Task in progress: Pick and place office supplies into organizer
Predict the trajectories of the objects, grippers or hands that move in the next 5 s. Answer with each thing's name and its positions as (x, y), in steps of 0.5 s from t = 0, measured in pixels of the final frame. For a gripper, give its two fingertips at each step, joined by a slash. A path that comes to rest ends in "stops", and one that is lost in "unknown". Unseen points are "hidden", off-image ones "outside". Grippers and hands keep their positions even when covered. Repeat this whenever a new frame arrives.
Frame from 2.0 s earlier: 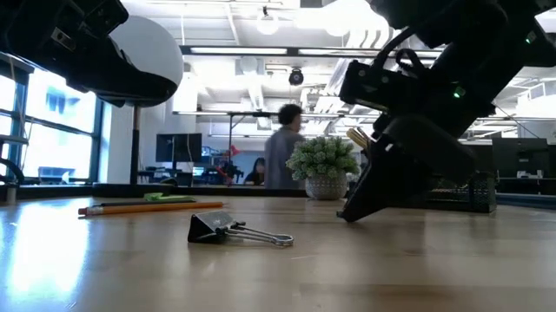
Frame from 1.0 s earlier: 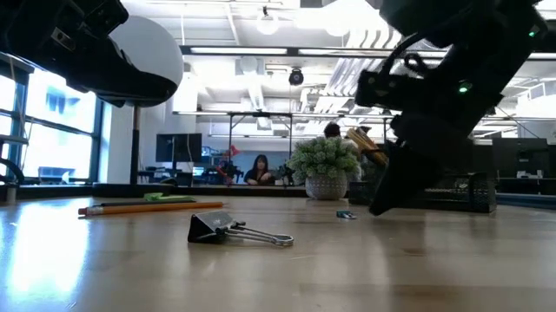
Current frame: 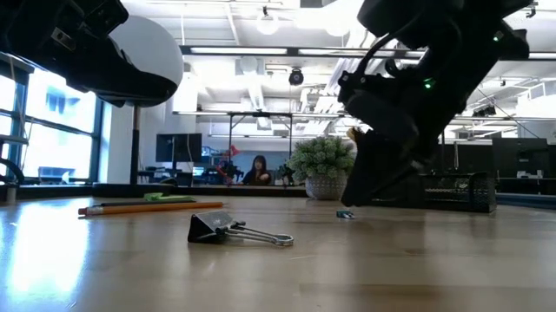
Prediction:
small teal binder clip: (346, 214) (340, 213) (342, 213) (385, 213) (399, 215) stops
robot's right gripper: (344, 203)/(353, 203) (344, 226)/(352, 223) (358, 236)/(350, 224) (391, 218)/(376, 206) (408, 222)/(391, 211) (400, 217)/(399, 216) (394, 187)/(394, 187) (413, 198)/(408, 196) (418, 206)/(380, 195) (412, 205)/(386, 199) (416, 218)/(390, 213)

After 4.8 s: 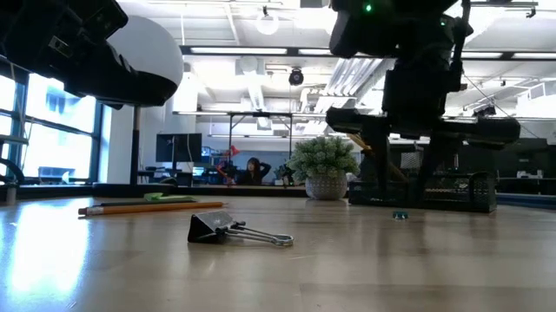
small teal binder clip: (400, 215) (400, 215) (402, 215) (366, 172) (371, 174) (375, 176) hidden hidden hidden hidden hidden
robot's left gripper: (167, 102)/(167, 102) (167, 102)/(167, 102) (167, 103)/(167, 103) (167, 103)/(167, 103) (167, 102)/(167, 102) (167, 103)/(167, 103) (167, 103)/(167, 103) (165, 103)/(165, 103) (158, 81)/(157, 81) (142, 89)/(124, 81) (213, 143)/(159, 131)
robot's right gripper: (411, 207)/(385, 202) (416, 218)/(391, 214) (406, 215)/(398, 214) (369, 172)/(362, 169) (375, 170)/(372, 168) (377, 170)/(373, 167) (371, 174)/(365, 172) (350, 158)/(343, 161) (321, 106)/(315, 114) (331, 174)/(322, 175) (340, 209)/(331, 204)

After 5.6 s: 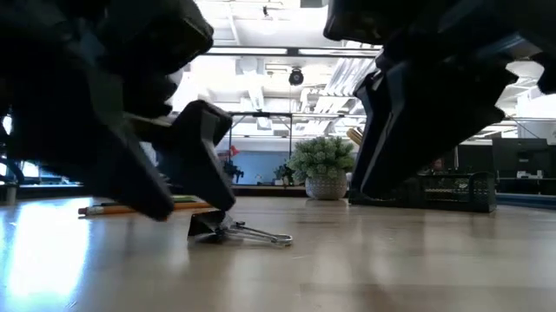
large black binder clip: (231, 230) (253, 228) (262, 227) (262, 227) (279, 222) (319, 216) (361, 211) (361, 211) (361, 211) (361, 212) (364, 206)
robot's left gripper: (241, 213)/(195, 227) (258, 215)/(240, 229) (284, 181)/(285, 187) (252, 176)/(252, 179) (232, 176)/(232, 176) (228, 170)/(228, 170) (206, 88)/(206, 88) (174, 56)/(174, 56) (166, 24)/(164, 22) (167, 36)/(165, 35) (167, 37)/(165, 35)
robot's right gripper: (365, 191)/(355, 186) (364, 190)/(355, 184) (349, 180)/(342, 176) (268, 182)/(268, 177) (269, 230)/(267, 215) (351, 223)/(346, 205) (358, 172)/(356, 161) (355, 187)/(362, 186) (340, 200)/(356, 199) (338, 219)/(354, 213) (342, 219)/(350, 216)

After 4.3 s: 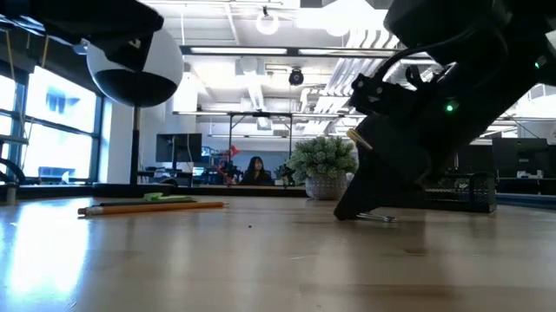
large black binder clip: (361, 211) (361, 212) (371, 185) (375, 170) (375, 166) (375, 163) hidden hidden hidden hidden hidden
robot's left gripper: (167, 29)/(164, 26) (167, 36)/(165, 34) (166, 38)/(165, 37) (166, 40)/(165, 39) (164, 44)/(164, 44) (165, 44)/(164, 44) (165, 44)/(164, 44) (170, 55)/(169, 55) (172, 90)/(172, 90) (173, 112)/(173, 112) outside
robot's right gripper: (337, 218)/(354, 214) (341, 220)/(352, 216) (344, 200)/(351, 197) (366, 141)/(372, 135) (366, 155)/(370, 147) (367, 158)/(372, 149) (367, 160)/(372, 149) (328, 147)/(335, 145) (274, 141)/(276, 142) (243, 89)/(240, 92) (244, 82)/(236, 83)

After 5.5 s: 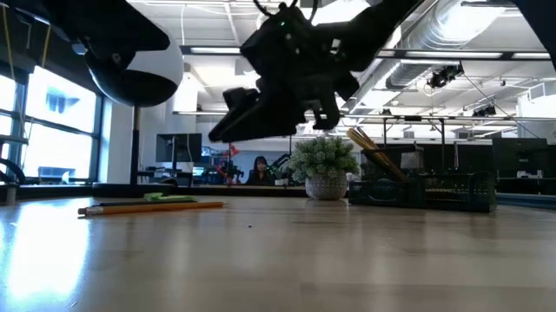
orange pencil: (151, 208) (151, 208) (151, 208) (149, 208) (146, 207) (145, 207) (142, 207) (141, 207) (141, 207) (131, 206) (138, 206)
robot's left gripper: (172, 47)/(172, 47) (175, 54)/(175, 53) (175, 53)/(175, 52) (175, 47)/(175, 46) (175, 47)/(175, 46) (175, 47)/(175, 46) (175, 47)/(175, 46) (175, 47)/(175, 46) (175, 47)/(175, 46) (175, 47)/(175, 47) (159, 85)/(159, 85)
robot's right gripper: (222, 135)/(213, 134) (212, 158)/(203, 156) (193, 167)/(187, 164) (187, 201)/(180, 198) (197, 209)/(189, 206) (173, 190)/(166, 186) (173, 205)/(167, 200) (159, 191)/(154, 186) (166, 192)/(162, 188) (166, 215)/(162, 211) (219, 206)/(212, 208)

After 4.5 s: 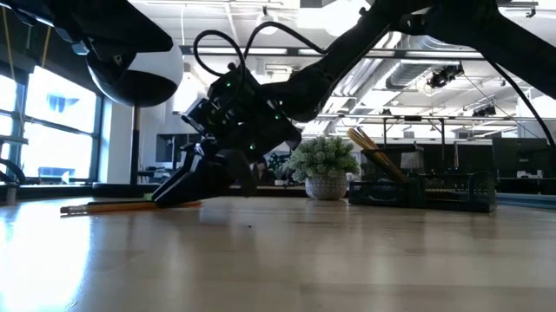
orange pencil: (131, 206) (138, 206) (141, 206) (141, 206) (141, 206) (141, 206) (141, 206) (141, 206) (141, 206) (149, 206) (169, 207)
robot's left gripper: (175, 47)/(175, 47) (159, 85)/(159, 85) (115, 152)/(115, 151) (104, 184)/(106, 181) (99, 209)/(102, 208) (99, 210)/(101, 209) (108, 181)/(111, 181) (95, 202)/(100, 204) (92, 204)/(96, 207) (95, 210)/(95, 210) (125, 185)/(125, 185)
robot's right gripper: (166, 215)/(162, 211) (219, 206)/(212, 208) (267, 206)/(257, 211) (261, 181)/(252, 186) (258, 125)/(249, 130) (267, 122)/(258, 127) (266, 108)/(257, 114) (265, 108)/(256, 113) (266, 109)/(257, 114) (266, 112)/(258, 116) (291, 112)/(281, 116)

